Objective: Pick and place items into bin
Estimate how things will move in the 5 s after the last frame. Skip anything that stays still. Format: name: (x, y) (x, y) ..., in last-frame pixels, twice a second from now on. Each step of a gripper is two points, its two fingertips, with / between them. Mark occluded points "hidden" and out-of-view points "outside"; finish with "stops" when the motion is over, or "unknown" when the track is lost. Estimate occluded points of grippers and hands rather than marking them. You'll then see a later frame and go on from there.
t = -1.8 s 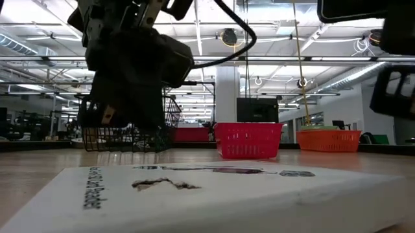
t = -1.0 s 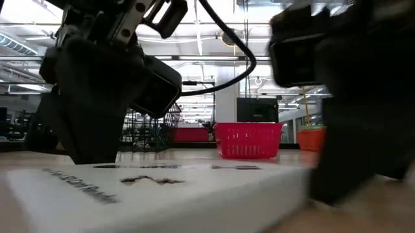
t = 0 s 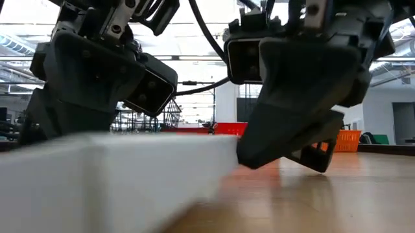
white Acer card reader box: (110, 178) (143, 194) (162, 204) (156, 197) (187, 185) (218, 172) (237, 164) (237, 164) (236, 164) (218, 144) (204, 128)
robot's left gripper: (109, 172)/(114, 165) (147, 169)/(152, 163) (162, 143)/(168, 135) (165, 89)/(171, 76) (175, 117)/(180, 106) (234, 99)/(239, 91) (184, 146)/(188, 141) (181, 147)/(182, 146) (188, 154)/(188, 153) (183, 171)/(183, 170) (189, 169)/(191, 168)
robot's right gripper: (223, 151)/(223, 151) (177, 106)/(177, 106) (235, 46)/(235, 46) (280, 172)/(280, 172) (276, 188)/(276, 188) (276, 138)/(276, 138) (286, 112)/(286, 112) (305, 156)/(305, 156) (294, 178)/(294, 178) (261, 158)/(261, 158) (232, 115)/(232, 115)

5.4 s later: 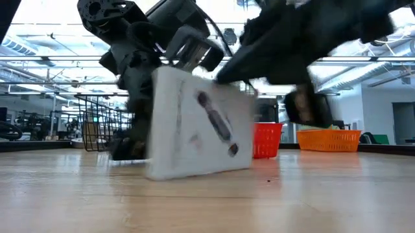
white Acer card reader box: (200, 124) (211, 130) (222, 135) (257, 159) (280, 176) (276, 176) (258, 173) (201, 175) (198, 173) (195, 173) (188, 172)
robot's left gripper: (193, 166)/(194, 165) (205, 154)/(206, 153) (207, 147)/(207, 147) (225, 127)/(227, 125) (233, 127)/(234, 126) (233, 132)/(234, 130) (214, 149)/(215, 148) (210, 156)/(210, 155) (189, 107)/(190, 106) (139, 165)/(140, 164) (154, 174)/(155, 173)
robot's right gripper: (220, 112)/(220, 112) (221, 122)/(221, 122) (225, 111)/(225, 111) (259, 124)/(259, 124) (371, 165)/(371, 165) (345, 185)/(345, 185) (301, 178)/(301, 178) (226, 123)/(226, 123) (286, 134)/(286, 134) (299, 163)/(299, 163) (260, 175)/(260, 175)

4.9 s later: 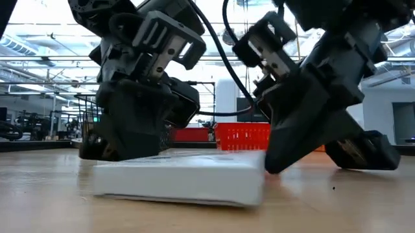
white Acer card reader box: (185, 173) (200, 166) (208, 166) (246, 188) (271, 189) (299, 191) (302, 192) (302, 192) (299, 189) (295, 186) (292, 184)
robot's left gripper: (155, 174)/(155, 174) (153, 175)/(154, 173) (163, 172)/(165, 170) (205, 141)/(206, 139) (211, 127)/(211, 126) (210, 126)/(212, 124) (215, 126)/(217, 123) (220, 128)/(221, 125) (210, 130)/(211, 128) (186, 170)/(187, 169) (191, 167)/(191, 166)
robot's right gripper: (269, 182)/(269, 182) (238, 155)/(238, 155) (216, 96)/(216, 96) (231, 120)/(231, 120) (360, 166)/(360, 166) (299, 183)/(299, 183) (314, 130)/(314, 130) outside (402, 201)/(402, 201) (319, 181)/(319, 181) (283, 162)/(283, 162)

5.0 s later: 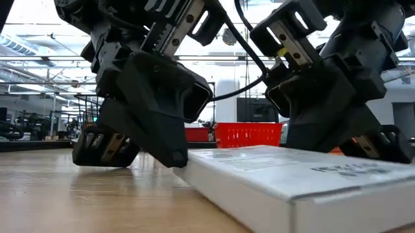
white Acer card reader box: (292, 184) (191, 120) (169, 125) (206, 154) (256, 197) (259, 197) (255, 185) (250, 169) (257, 166) (257, 166) (245, 164)
robot's left gripper: (191, 167)/(191, 166) (213, 171)/(215, 170) (212, 167)/(212, 167) (212, 165)/(214, 163) (206, 162)/(208, 160) (217, 143)/(220, 139) (213, 143)/(217, 137) (220, 139)/(223, 134) (228, 132)/(228, 131) (186, 164)/(186, 163) (193, 158)/(193, 158)
robot's right gripper: (283, 162)/(283, 162) (259, 110)/(259, 110) (232, 113)/(232, 113) (240, 124)/(240, 124) (291, 33)/(291, 33) (342, 167)/(342, 167) (312, 195)/(312, 195) (292, 152)/(292, 152) (310, 104)/(310, 104) (326, 157)/(326, 157) (306, 177)/(306, 177)

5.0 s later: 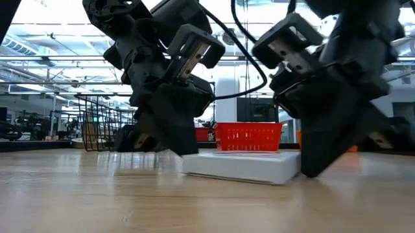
white Acer card reader box: (245, 164) (226, 162) (222, 148) (219, 140) (211, 126) (217, 125) (221, 125) (225, 125) (230, 125) stops
robot's left gripper: (193, 158)/(193, 158) (186, 158)/(186, 158) (184, 162)/(185, 160) (180, 163)/(182, 161) (191, 151)/(192, 150) (201, 145)/(201, 145) (200, 146)/(201, 145) (204, 143)/(206, 141) (209, 138)/(211, 136) (202, 107)/(206, 100) (175, 75)/(178, 71)
robot's right gripper: (306, 177)/(306, 177) (282, 163)/(282, 163) (269, 143)/(269, 143) (257, 135)/(257, 135) (224, 107)/(224, 107) (229, 114)/(229, 114) (236, 115)/(236, 115) (238, 58)/(238, 58) (261, 94)/(262, 95) (264, 83)/(275, 101) (267, 57)/(281, 79)

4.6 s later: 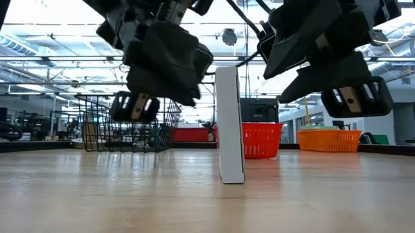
white Acer card reader box: (230, 125) (230, 125) (229, 125) (224, 125) (172, 165) (172, 165) (172, 165) (186, 165) (181, 162) (163, 138) (159, 123)
robot's left gripper: (194, 103)/(198, 96) (177, 66)/(179, 61) (173, 25)/(174, 21) outside (113, 14)/(111, 10) (99, 62)/(98, 58) (119, 98)/(119, 98) (136, 148)/(136, 148) (134, 174)/(134, 174) (132, 173)/(132, 173) (151, 164)/(152, 163)
robot's right gripper: (267, 81)/(280, 101) (261, 48)/(276, 72) (256, 24)/(268, 50) (248, 3)/(257, 23) (249, 1)/(257, 17) (258, 24)/(267, 42) (257, 129)/(257, 129) (257, 171)/(257, 171) (226, 166)/(226, 166) (196, 109)/(196, 109) (197, 119)/(197, 119)

